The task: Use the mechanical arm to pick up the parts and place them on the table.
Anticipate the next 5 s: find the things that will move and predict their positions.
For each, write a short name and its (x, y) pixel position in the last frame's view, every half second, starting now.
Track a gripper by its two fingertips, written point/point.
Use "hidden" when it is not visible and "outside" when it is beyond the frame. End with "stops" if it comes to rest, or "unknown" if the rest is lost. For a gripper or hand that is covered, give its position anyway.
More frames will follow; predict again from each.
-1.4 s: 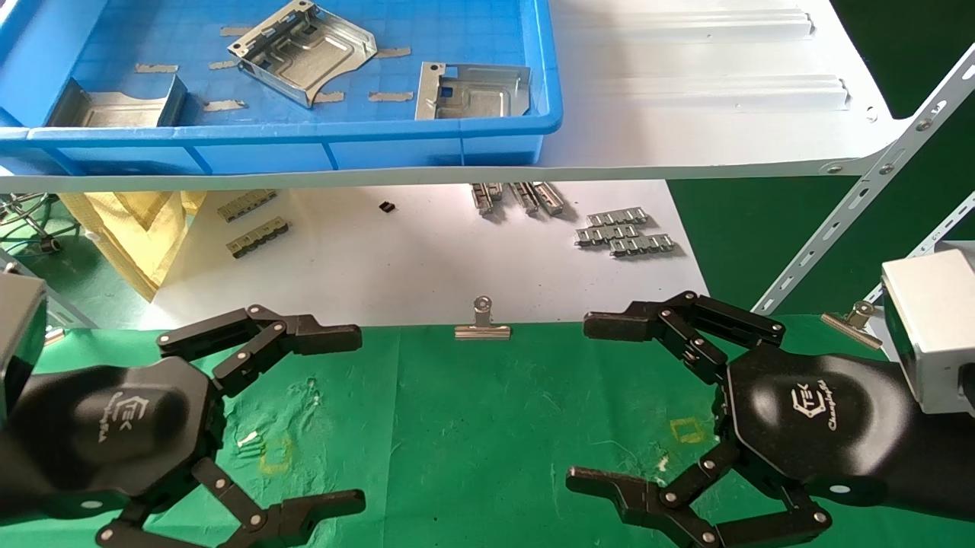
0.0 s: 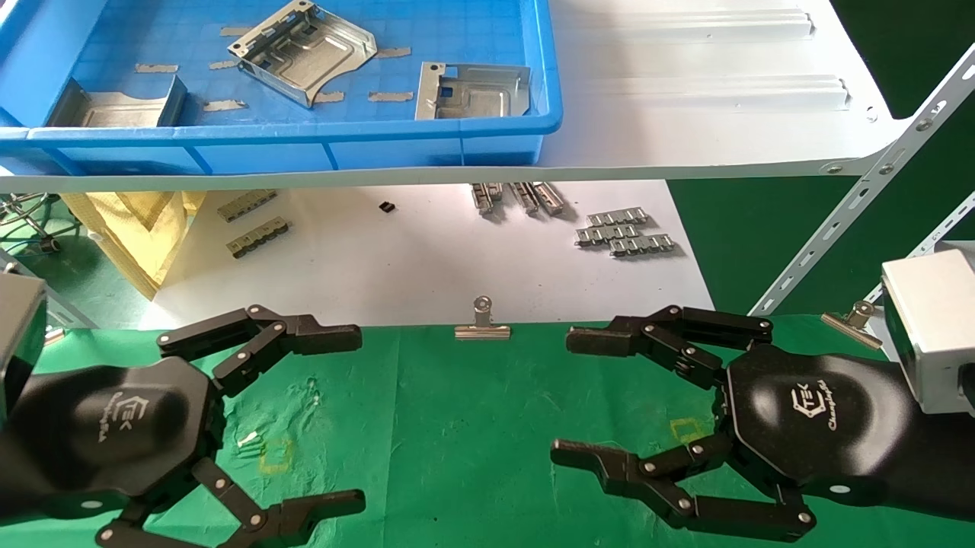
stamped metal bracket: (305, 53) (305, 53) (305, 53) (305, 53) (305, 53) (303, 52) (298, 42) (312, 19) (347, 26) (347, 130) (316, 252)
left gripper: (361, 336)/(364, 499) (360, 322)/(364, 485) (348, 211)/(364, 351) (317, 0)/(357, 43) (266, 4)/(310, 37) (240, 20)/(286, 56) (266, 23)/(269, 32) (270, 6)/(273, 12) (318, 9)/(322, 11) (370, 70)/(374, 80) (326, 191)/(326, 208)
right gripper: (568, 339)/(551, 451) (554, 366)/(546, 415) (550, 382)/(548, 396) (550, 382)/(548, 396) (550, 382)/(548, 396) (550, 382)/(548, 396) (550, 382)/(548, 396) (550, 380)/(548, 398) (554, 367)/(546, 414) (565, 344)/(550, 445) (573, 336)/(557, 458)

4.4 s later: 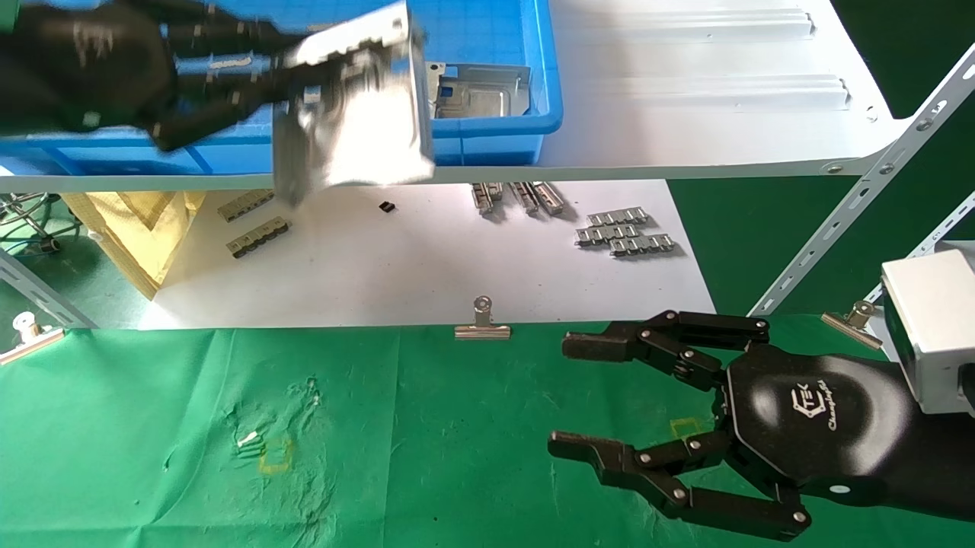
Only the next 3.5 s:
stamped metal bracket: (353, 105) (322, 228) (290, 351) (269, 446) (278, 444) stops
left gripper: (379, 46)/(384, 55) (335, 167)/(336, 183) (290, 288)/(288, 310) (253, 383)/(252, 413) (234, 328)/(251, 383) (214, 294)/(243, 367) (233, 282)/(261, 361) (276, 283)/(297, 376)
right gripper: (564, 346)/(548, 443) (571, 338)/(556, 455) (579, 330)/(563, 468) (585, 324)/(568, 478) stops

